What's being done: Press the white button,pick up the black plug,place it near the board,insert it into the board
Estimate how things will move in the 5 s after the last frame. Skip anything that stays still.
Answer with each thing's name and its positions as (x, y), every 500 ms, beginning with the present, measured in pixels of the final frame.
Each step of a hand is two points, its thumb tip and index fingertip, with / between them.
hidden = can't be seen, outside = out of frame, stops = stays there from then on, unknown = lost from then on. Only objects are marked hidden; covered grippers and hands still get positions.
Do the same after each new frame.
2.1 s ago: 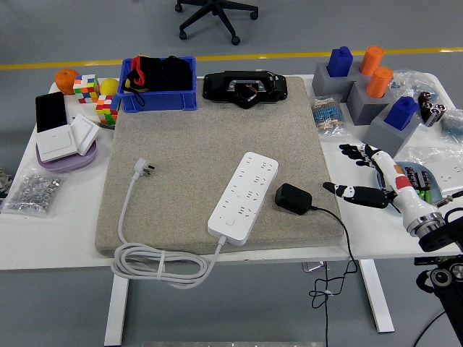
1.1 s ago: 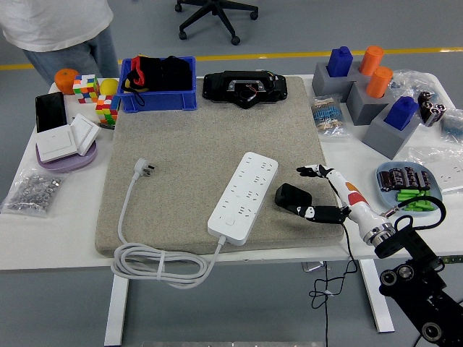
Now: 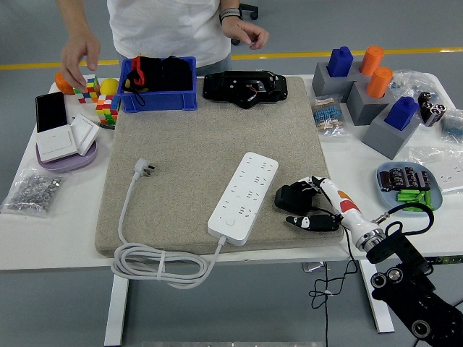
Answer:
black plug adapter: (293, 199) (292, 200) (291, 196) (284, 178) (259, 175) (262, 174) (266, 179) (271, 178) stops
right robot hand: (287, 218)/(291, 187) (292, 214)/(291, 187) (290, 211)/(290, 183) (284, 193)/(284, 165) (259, 190)/(258, 161) (261, 189)/(260, 160) (265, 193)/(264, 165) stops
human hand on the left: (93, 69)/(85, 85) (216, 210)/(208, 223) (215, 201)/(220, 217) (215, 199)/(223, 216) (216, 200)/(223, 216) (216, 200)/(223, 216) (216, 200)/(223, 216) (216, 200)/(223, 216) (216, 200)/(223, 216) (227, 211)/(219, 241) (226, 212)/(221, 240)
human hand on the right: (250, 43)/(254, 48) (239, 77)/(258, 73) stops

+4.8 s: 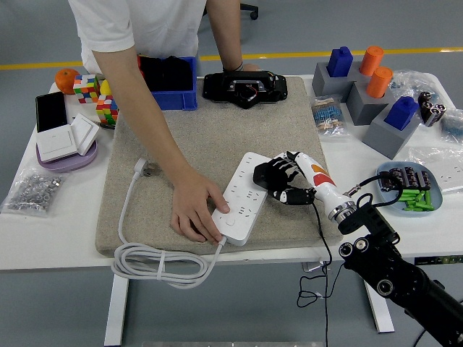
right robot hand: (268, 192)/(268, 163) (268, 193)/(267, 165) (268, 192)/(268, 163) (268, 192)/(268, 164) (268, 194)/(268, 166) (267, 194)/(268, 166) (265, 197)/(266, 165) (261, 196)/(263, 162) (249, 189)/(255, 149) (264, 192)/(275, 155) (253, 204)/(263, 164)

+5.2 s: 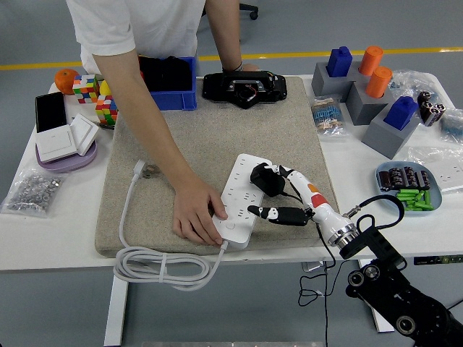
right robot hand: (248, 208)/(258, 168) (232, 205)/(238, 166) (226, 210)/(229, 171) (231, 205)/(235, 165) (246, 201)/(248, 164) (263, 210)/(254, 199) (263, 220)/(247, 222) (245, 218)/(229, 223) (241, 214)/(226, 220) (243, 216)/(227, 223) (244, 216)/(228, 224)
human hand on the left: (224, 218)/(221, 243) (220, 220)/(220, 241) (221, 220)/(220, 241) (222, 219)/(220, 241) (207, 189)/(208, 216) (149, 79)/(163, 114) outside outside outside outside outside
human hand on the right: (240, 77)/(259, 72) (240, 77)/(259, 72) (240, 77)/(259, 72) (240, 77)/(259, 72) (240, 77)/(259, 72) (230, 69)/(246, 65) (167, 40)/(178, 39) (67, 40)/(78, 42) (26, 13)/(35, 15) (15, 4)/(24, 6) (8, 5)/(17, 7)

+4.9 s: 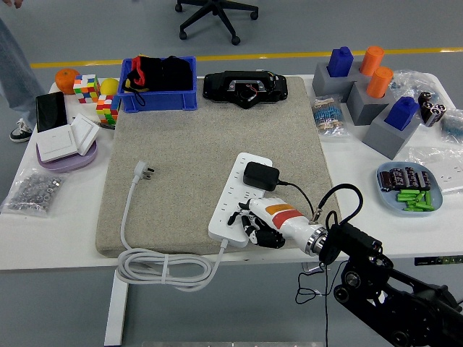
right robot hand: (244, 216)/(229, 224) (243, 217)/(228, 225) (245, 218)/(229, 226) (247, 200)/(233, 206) (265, 186)/(252, 177) (295, 182)/(299, 150) (323, 179)/(342, 139) (349, 166)/(371, 126) (360, 157)/(382, 119) (362, 152)/(383, 116) (364, 147)/(381, 114)

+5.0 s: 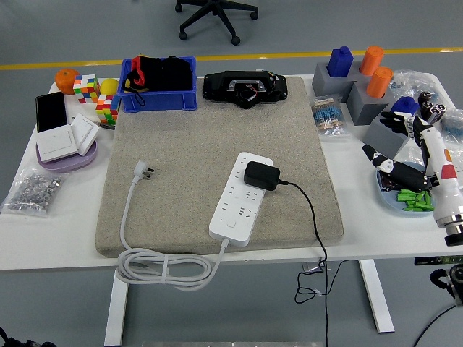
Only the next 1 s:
right robot hand: (364, 147)/(381, 114) (364, 152)/(381, 121) (365, 153)/(382, 123)

